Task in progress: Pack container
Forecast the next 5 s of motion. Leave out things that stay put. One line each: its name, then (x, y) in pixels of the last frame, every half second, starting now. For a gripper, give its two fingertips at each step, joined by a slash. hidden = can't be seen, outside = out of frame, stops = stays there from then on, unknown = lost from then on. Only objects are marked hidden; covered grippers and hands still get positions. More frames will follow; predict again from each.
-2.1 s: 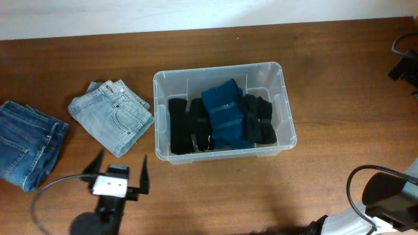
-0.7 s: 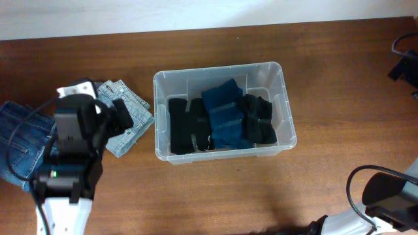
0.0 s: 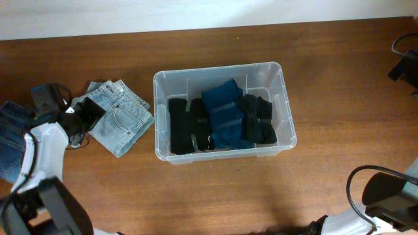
folded light blue jeans: (112, 116) (112, 116) (112, 116) (114, 116) (110, 112) (106, 80) (179, 70) (219, 91) (216, 109) (207, 114) (199, 119)
left gripper: (86, 99)/(104, 113) (93, 102)/(108, 114) (95, 106)/(109, 117) (100, 116)/(103, 119) (91, 104)/(94, 107) (97, 76)/(100, 79) (169, 63)/(172, 67) (213, 79)/(216, 83) (213, 90)/(216, 94) (203, 94)/(206, 99) (192, 98)/(197, 104)

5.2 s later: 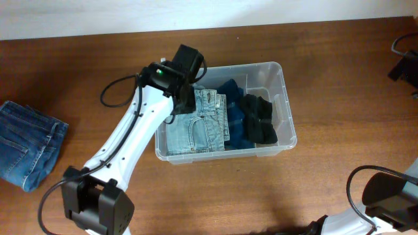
left gripper: (188, 99)/(193, 106) (193, 113)/(198, 119) (175, 91)/(181, 101) (74, 76)/(91, 93) (42, 86)/(62, 101) (23, 109)/(41, 120) (5, 137)/(20, 144) (8, 144)/(25, 152) (12, 143)/(28, 151) (16, 145)/(29, 151) (23, 150)/(29, 153)

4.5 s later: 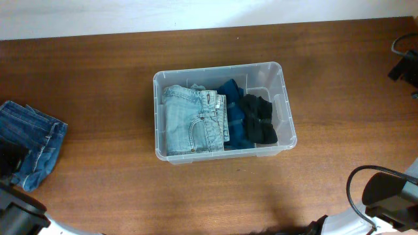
folded dark blue jeans: (26, 145) (26, 144) (27, 143) (41, 130) (53, 107) (63, 83) (156, 41) (264, 59) (281, 74) (275, 88) (264, 98)
left gripper: (16, 145)/(29, 151) (23, 150)/(29, 153) (19, 152)/(23, 156) (21, 139)/(25, 143) (33, 110)/(37, 114) (47, 77)/(51, 82) (145, 38)/(148, 43) (254, 51)/(257, 55) (276, 64)/(278, 69) (269, 78)/(272, 83) (259, 86)/(262, 92)

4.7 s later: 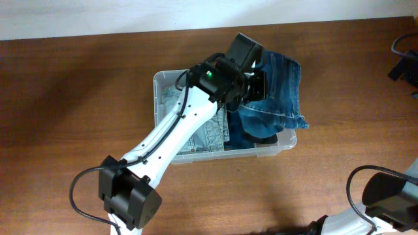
folded dark blue jeans: (270, 95) (261, 101) (252, 107) (243, 113) stops
left gripper: (263, 84)/(266, 89) (256, 87)/(259, 93) (248, 90)/(251, 96) (240, 93)/(244, 100) (234, 110)/(238, 116) (230, 112)/(235, 118) (235, 98)/(240, 104) (241, 99)/(247, 104) (222, 91)/(227, 98) (147, 63)/(153, 77) (99, 58)/(110, 79)

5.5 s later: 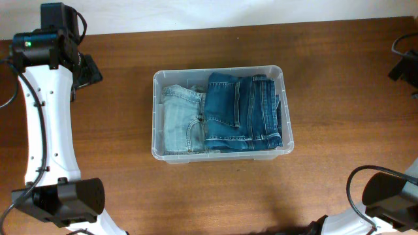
right gripper: (390, 76)/(406, 54) (390, 76)/(406, 54) (390, 76)/(406, 54) (390, 76)/(406, 54) (390, 76)/(406, 54) (378, 74)/(395, 50) (357, 95)/(382, 69) (355, 151)/(400, 131) (336, 168)/(388, 156) (306, 143)/(350, 134) (290, 134)/(332, 126)

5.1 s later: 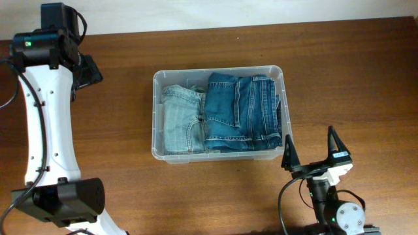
left gripper: (89, 57)/(101, 79) (89, 57)/(101, 79) (89, 57)/(101, 79) (89, 57)/(101, 79) (88, 56)/(101, 79) (73, 62)/(89, 89) (73, 88)/(100, 110) (75, 115)/(112, 119) (81, 134)/(118, 131) (87, 153)/(124, 144) (89, 157)/(129, 149)
right gripper: (288, 134)/(330, 126) (280, 139)/(321, 131) (278, 144)/(317, 134) stops

